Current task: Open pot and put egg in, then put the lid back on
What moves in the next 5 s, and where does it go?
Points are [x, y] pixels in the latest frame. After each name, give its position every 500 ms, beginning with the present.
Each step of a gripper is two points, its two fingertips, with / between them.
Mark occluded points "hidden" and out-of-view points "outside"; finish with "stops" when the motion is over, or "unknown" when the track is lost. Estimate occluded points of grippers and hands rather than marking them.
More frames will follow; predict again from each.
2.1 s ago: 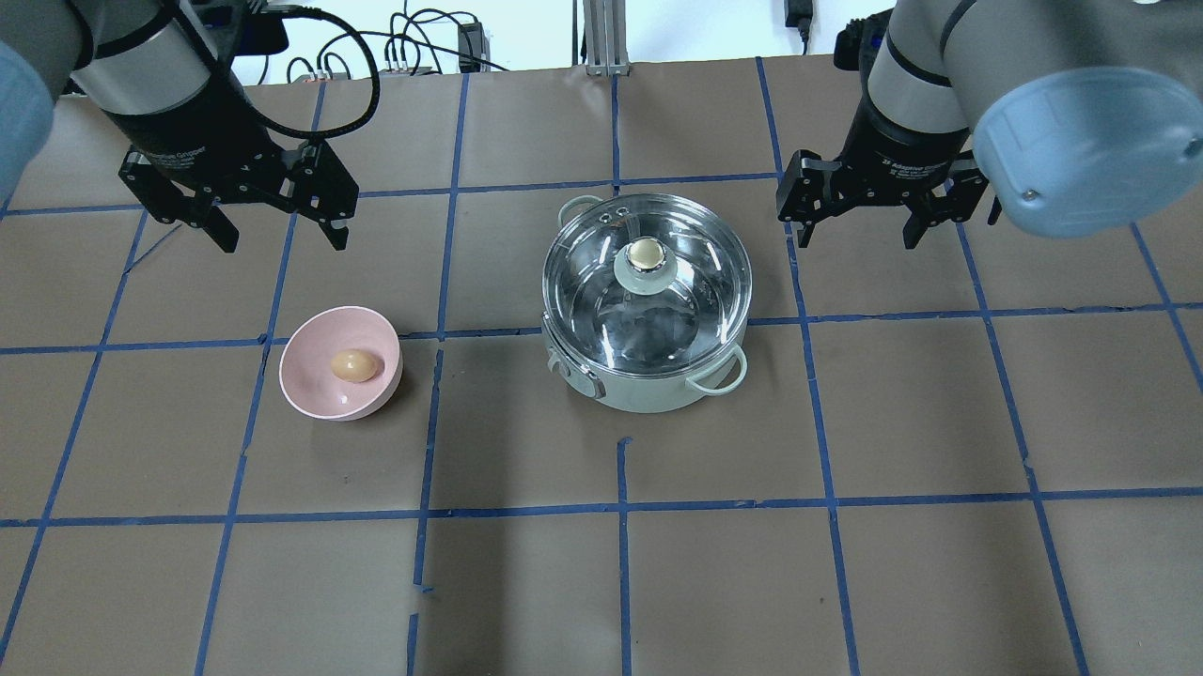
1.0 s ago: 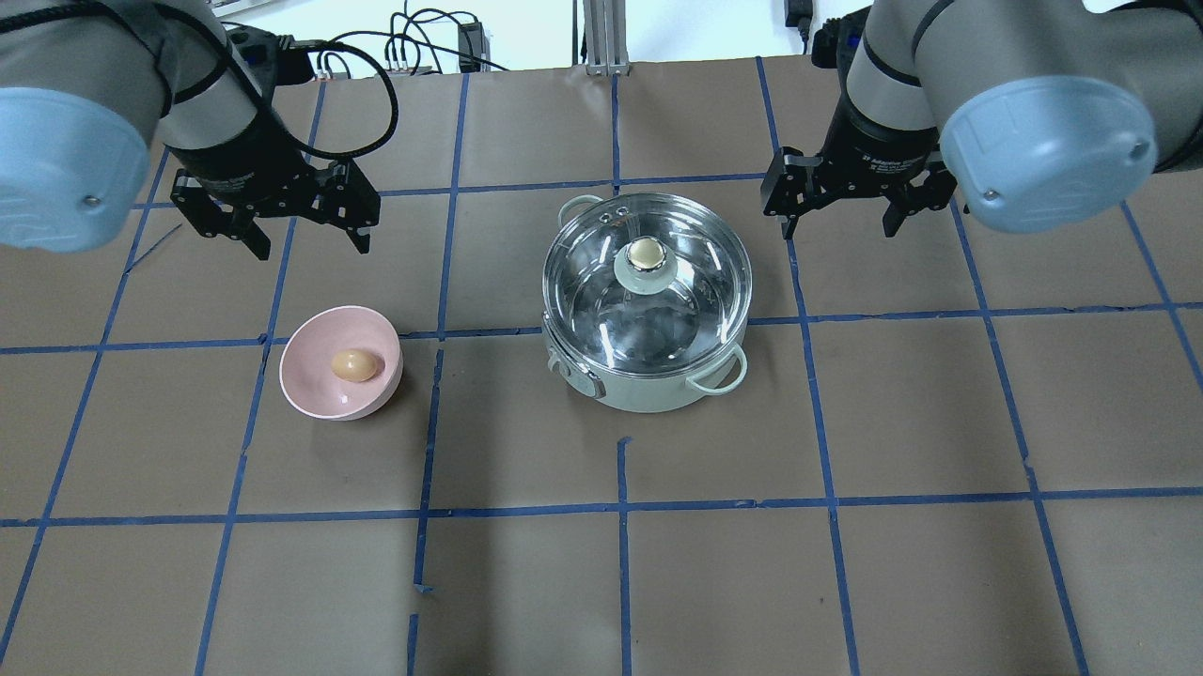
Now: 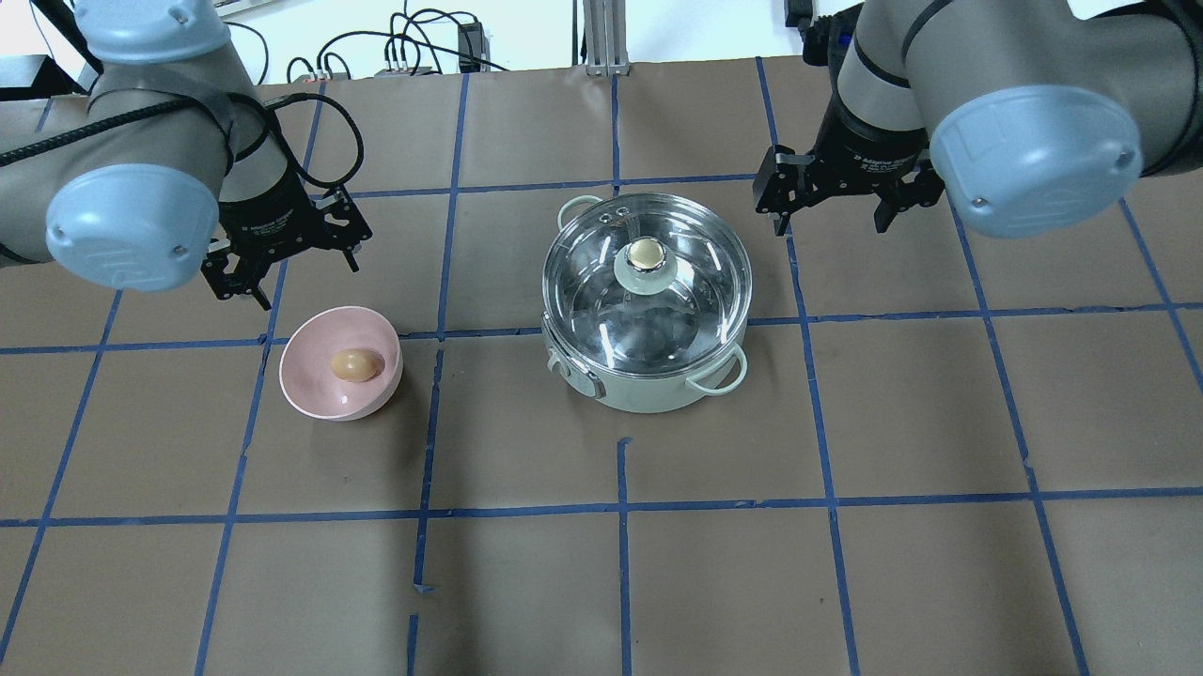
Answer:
robot's left gripper: [274, 311]/[348, 271] [278, 329]/[339, 278] [286, 331]/[338, 277] [292, 362]/[334, 305] [313, 395]/[352, 336] [323, 402]/[359, 341] [326, 398]/[359, 336] [330, 397]/[356, 333] [335, 394]/[357, 331] [332, 396]/[352, 343] [341, 386]/[351, 357]

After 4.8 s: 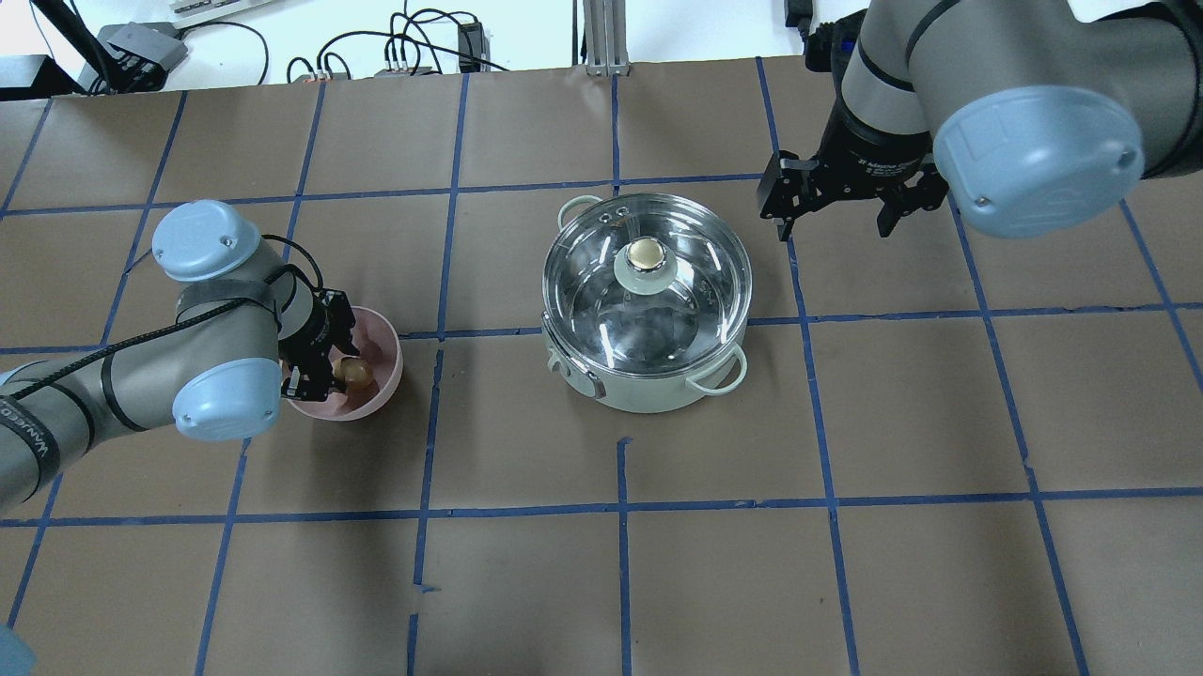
brown egg: [352, 372] [352, 372] [352, 372] [352, 372] [352, 369] [352, 367] [352, 362] [354, 344] [357, 327] [359, 309] [361, 301]
robot's left gripper: [337, 391]/[352, 352] [340, 386]/[351, 357] [341, 387]/[351, 357] [341, 388]/[352, 358] [342, 389]/[353, 360] [343, 390]/[354, 361] [340, 378]/[351, 349] [340, 372]/[351, 343] [339, 351]/[353, 320] [343, 321]/[360, 290] [344, 310]/[363, 279]
robot's right gripper: [784, 234]/[876, 232] [783, 235]/[875, 233] [783, 236]/[875, 234] [783, 237]/[875, 235] [784, 238]/[875, 236] [785, 243]/[876, 241] [784, 242]/[875, 239] [778, 229]/[869, 227] [684, 193]/[770, 192] [631, 219]/[709, 218] [623, 240]/[697, 239]

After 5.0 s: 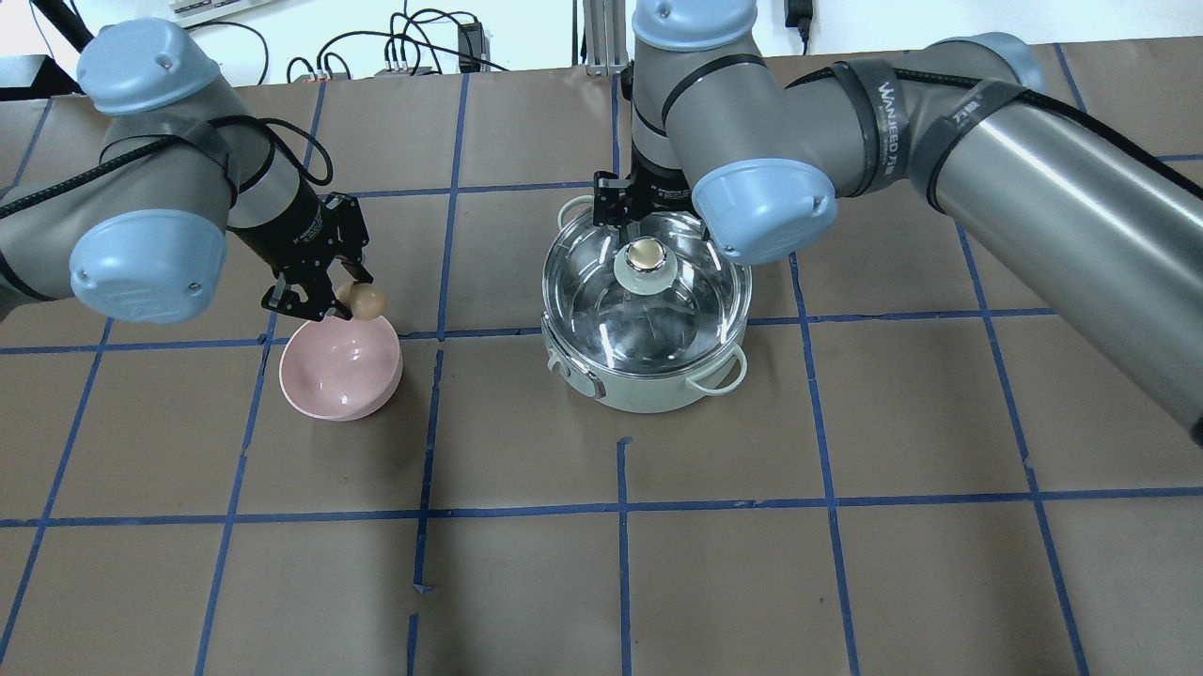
brown egg: [361, 300] [357, 291] [355, 287] [354, 274] [404, 269] [482, 270] [528, 275] [572, 281] [595, 291] [592, 307] [589, 324]
glass pot lid: [647, 284] [647, 284] [647, 284] [653, 264] [711, 235] [796, 204] [813, 206] [827, 209] stops
robot's left gripper: [344, 309]/[363, 278] [339, 301]/[359, 270] [339, 300]/[359, 268] [338, 289]/[358, 257] [372, 274]/[395, 243] [461, 275]/[491, 249] [540, 270]/[574, 252] [580, 272]/[615, 260] [578, 287]/[612, 277] [574, 297]/[608, 288] [552, 273]/[601, 260]
robot's right gripper: [622, 241]/[696, 240] [609, 252]/[680, 250] [624, 258]/[665, 257] [627, 239]/[669, 237] [664, 190]/[710, 190] [769, 164]/[819, 166] [805, 168]/[856, 169] stops

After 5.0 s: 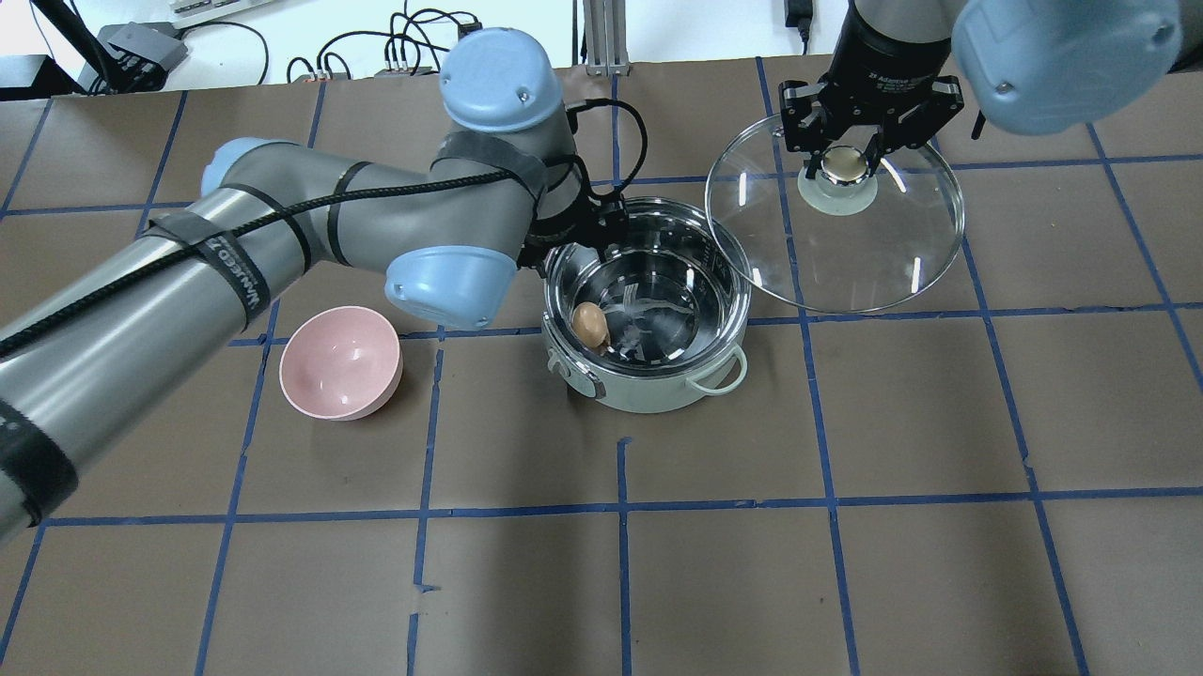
glass pot lid: [835, 210] [835, 210] [807, 217] [720, 239] [627, 266] [621, 271] [636, 268] [645, 263] [646, 271] stops
robot's left gripper: [547, 269]/[598, 255] [445, 253]/[517, 232] [301, 253]/[399, 236] [212, 247]/[321, 240] [214, 246]/[322, 240] [224, 246]/[331, 240] stops
robot's right gripper: [811, 172]/[861, 172] [810, 173]/[860, 172] [795, 177]/[845, 178] [691, 200]/[737, 203] [604, 228]/[646, 232] [598, 238]/[640, 241] [617, 233]/[659, 236] [628, 232]/[669, 235] [628, 239]/[669, 243] stops

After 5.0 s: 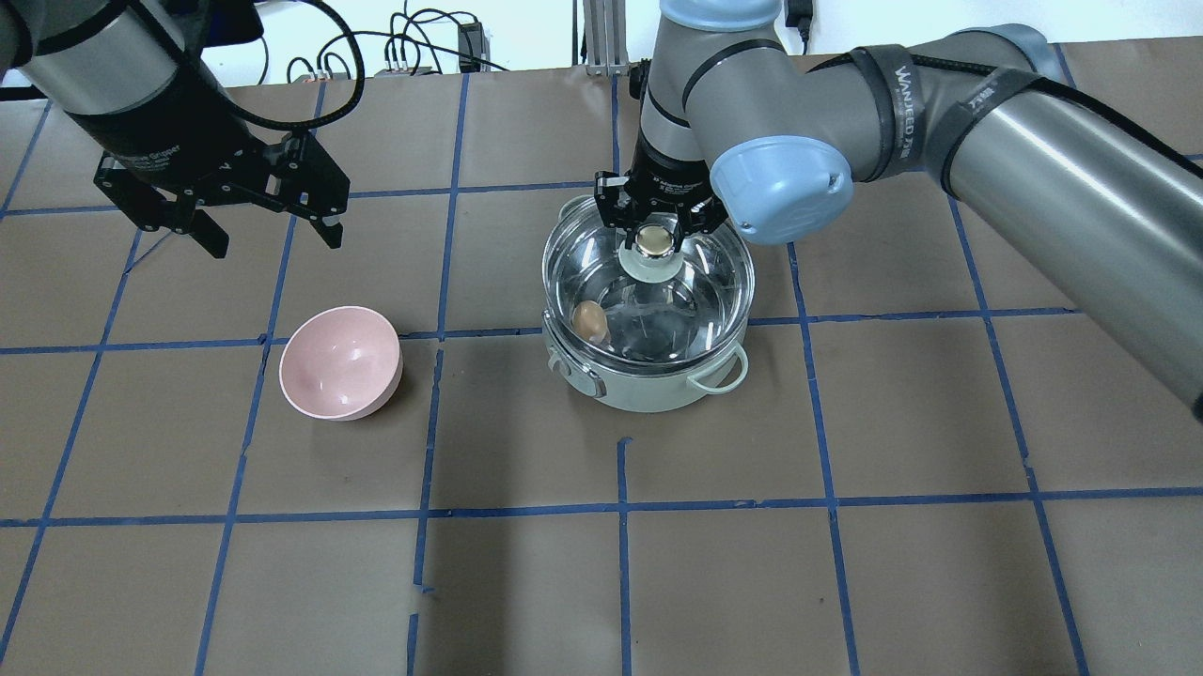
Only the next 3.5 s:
robot's right gripper: [632, 240]/[673, 244] [636, 233]/[679, 237] [633, 233]/[682, 237] [632, 244]/[678, 248] [624, 243]/[671, 248] [615, 244]/[662, 249] [621, 233]/[668, 237] [681, 203]/[731, 207]

